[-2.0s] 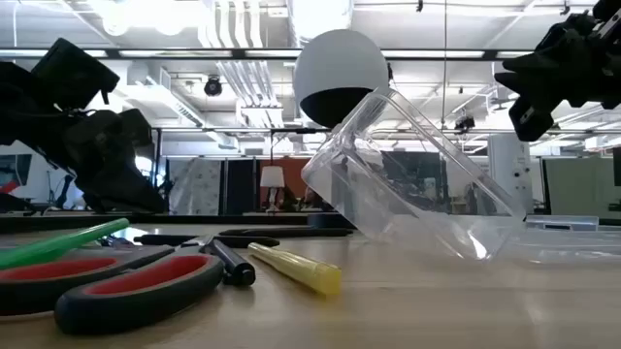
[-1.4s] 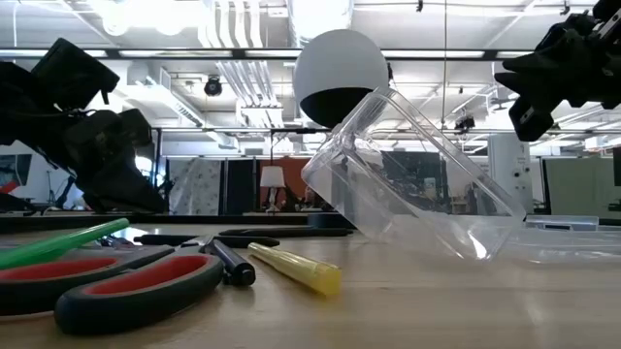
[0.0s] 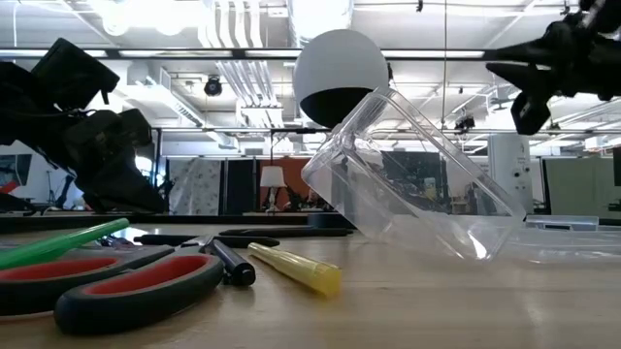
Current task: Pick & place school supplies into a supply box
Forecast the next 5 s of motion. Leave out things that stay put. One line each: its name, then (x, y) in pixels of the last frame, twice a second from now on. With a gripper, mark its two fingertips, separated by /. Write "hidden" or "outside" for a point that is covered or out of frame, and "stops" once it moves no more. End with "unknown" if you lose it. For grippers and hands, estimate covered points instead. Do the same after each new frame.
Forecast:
red and black scissors: (126, 276) (126, 276) (126, 276) (126, 276) (126, 276) (126, 276) (126, 276) (124, 277) (114, 278) (104, 279) (109, 267)
gray pen with black clip: (230, 262) (230, 262) (230, 262) (230, 262) (230, 262) (230, 262) (230, 262) (232, 262) (242, 261) (252, 261) (254, 261)
green marker: (58, 244) (58, 244) (58, 244) (58, 244) (58, 244) (58, 244) (58, 244) (57, 245) (51, 246) (45, 247) hidden
robot's left gripper: (164, 211)/(164, 209) (164, 211)/(164, 209) (171, 209)/(172, 208) (199, 171)/(202, 166) (229, 145)/(233, 141) (155, 125)/(177, 122) (200, 155)/(253, 142) (41, 203)/(122, 192) (101, 290)/(182, 282) outside (67, 314)/(94, 317)
robot's right gripper: (491, 56)/(487, 64) (483, 59)/(481, 68) (478, 71)/(478, 79) (478, 75)/(477, 83) (474, 88)/(474, 96) (471, 120)/(474, 138) (470, 134)/(477, 159) (475, 137)/(480, 161) (477, 116)/(483, 136) (477, 113)/(484, 132) (478, 119)/(485, 137)

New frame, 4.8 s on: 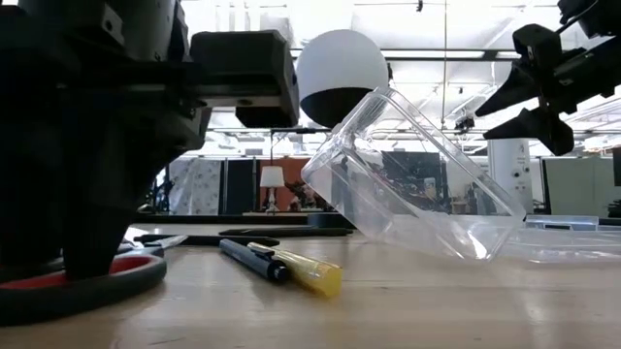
red and black scissors: (78, 276) (155, 254) (236, 78) (274, 107) (311, 136) (349, 165) (343, 195) (338, 225) (355, 233) (322, 247) (315, 250)
clear plastic box with hinged lid: (435, 194) (435, 194) (435, 194) (434, 196) (433, 199) (432, 202) (425, 202) (419, 202) (419, 202) (381, 205) (374, 206)
yellow pen: (299, 269) (299, 269) (299, 269) (299, 269) (299, 269) (299, 269) (285, 273) (271, 277) (269, 280) (174, 297) (155, 301)
gray pen with black clip: (254, 261) (254, 261) (254, 261) (254, 261) (254, 261) (254, 261) (240, 262) (226, 263) (226, 263) (184, 263) (176, 263)
black pen: (207, 240) (229, 238) (229, 238) (229, 238) (229, 238) (229, 238) (221, 239) (213, 239) (213, 239) (220, 239) (221, 239)
robot's left gripper: (20, 343)/(49, 346) (150, 254)/(171, 253) (246, 80)/(259, 76) (384, 43)/(393, 35) (398, 86)/(410, 75) (346, 174)/(362, 165) (313, 207)/(333, 199) (338, 184)/(346, 180) (326, 228)/(334, 224) (314, 175)/(322, 172) (292, 195)/(300, 193)
robot's right gripper: (478, 116)/(486, 135) (477, 126)/(485, 143) (475, 126)/(485, 143) (475, 126)/(484, 142) (482, 136)/(491, 152) (487, 145)/(497, 159) (488, 150)/(499, 163) (489, 151)/(500, 164) (494, 160)/(506, 171) (497, 169)/(510, 180) (497, 170)/(510, 180)

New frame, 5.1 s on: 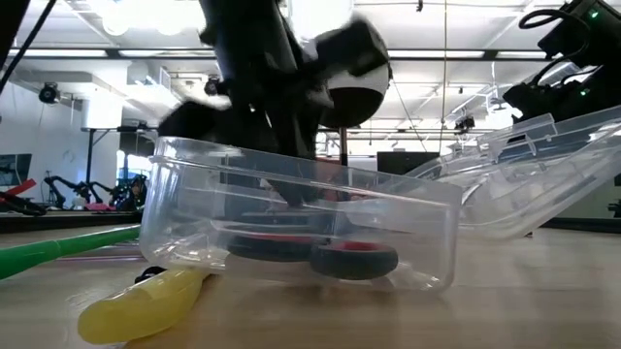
red and black scissors: (315, 250) (392, 245) (395, 243) stops
clear plastic box with hinged lid: (374, 206) (448, 204) (454, 204) stops
black pen: (221, 239) (246, 238) (239, 238) stops
orange wooden pencil: (471, 232) (471, 232) (471, 232) (471, 232) (471, 232) (471, 232) (471, 232) (471, 232) (468, 232) (454, 231) (446, 230)
robot's left gripper: (302, 211)/(309, 209) (372, 238)/(379, 235) (393, 181)/(398, 178) (316, 157)/(321, 155) (358, 116)/(360, 112) (380, 156)/(380, 156) (376, 171)/(376, 171) (395, 196)/(395, 196) (401, 210)/(401, 210) (389, 226)/(389, 226) (391, 224)/(391, 224)
robot's right gripper: (497, 170)/(511, 180) (510, 181)/(524, 189) (506, 177)/(518, 185) (481, 166)/(490, 173) (484, 177)/(497, 184) (512, 185)/(523, 188) (537, 192)/(537, 192) (539, 194)/(539, 194) (553, 210)/(553, 210) (551, 225)/(551, 225) (533, 208)/(533, 208)

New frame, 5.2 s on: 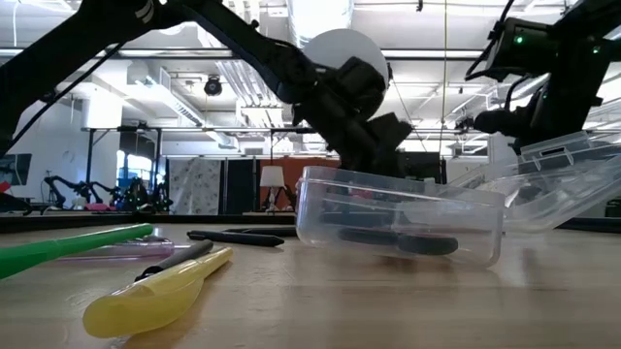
robot's left gripper: (409, 196)/(409, 196) (387, 225)/(387, 225) (382, 225)/(382, 225) (359, 216)/(359, 216) (365, 213)/(365, 213) (362, 224)/(362, 224) (367, 224)/(367, 224) (371, 223)/(371, 223) (371, 217)/(371, 217) (369, 226)/(369, 226) (368, 225)/(368, 225)
robot's right gripper: (527, 199)/(527, 199) (531, 207)/(531, 207) (526, 211)/(526, 211) (526, 211)/(526, 211) (525, 210)/(525, 210) (525, 210)/(525, 210) (527, 212)/(527, 212) stops

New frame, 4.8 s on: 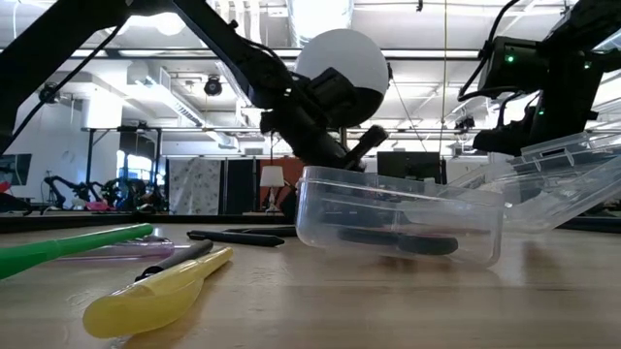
orange wooden pencil: (442, 230) (442, 230) (442, 230) (442, 230) (442, 230) (442, 230) (442, 230) (442, 230) (439, 217) (431, 185) (423, 152)
robot's left gripper: (375, 216)/(375, 216) (367, 225)/(367, 225) (364, 234)/(364, 234) (364, 235)/(364, 235) (364, 235)/(364, 235) (364, 236)/(364, 236) (363, 236)/(363, 236) (363, 236)/(363, 236) (363, 237)/(363, 237) (363, 224)/(363, 224) (344, 152)/(344, 152)
robot's right gripper: (529, 214)/(529, 214) (530, 214)/(530, 214) (515, 202)/(515, 202) (501, 188)/(502, 189) (485, 181)/(487, 184) (450, 164)/(448, 166) (477, 195)/(464, 193) (475, 214)/(464, 211) (474, 219)/(469, 218) (466, 211)/(465, 211) (471, 165)/(471, 165)

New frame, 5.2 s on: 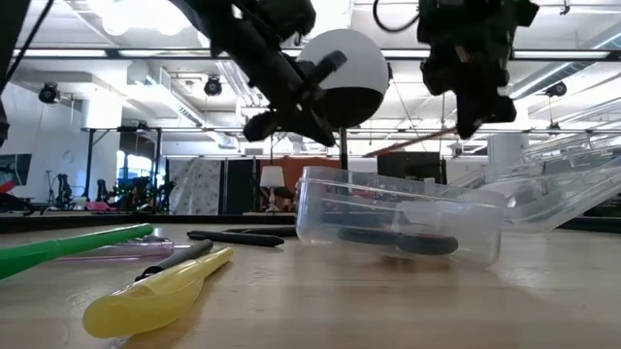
black pen: (236, 238) (236, 238) (236, 238) (236, 238) (236, 238) (236, 238) (236, 238) (236, 238) (236, 238) (231, 238) (225, 173)
orange wooden pencil: (419, 140) (413, 147) (406, 155) (389, 173) (355, 209) (349, 235) stops
robot's left gripper: (332, 143)/(332, 143) (278, 140)/(278, 140) (243, 126)/(243, 126) (242, 116)/(242, 116) (235, 133)/(235, 133) (210, 133)/(210, 133) (211, 204)/(211, 204) (232, 209)/(221, 212) (238, 244)/(218, 252) (211, 267)/(209, 268) (222, 178)/(221, 178)
robot's right gripper: (464, 133)/(464, 134) (423, 103)/(424, 105) (423, 121)/(426, 124) (389, 168)/(393, 172) (380, 195)/(390, 203) (355, 129)/(389, 160) (419, 96)/(437, 116) (451, 108)/(472, 128) (451, 111)/(474, 131) (453, 111)/(478, 131) (440, 104)/(470, 124)

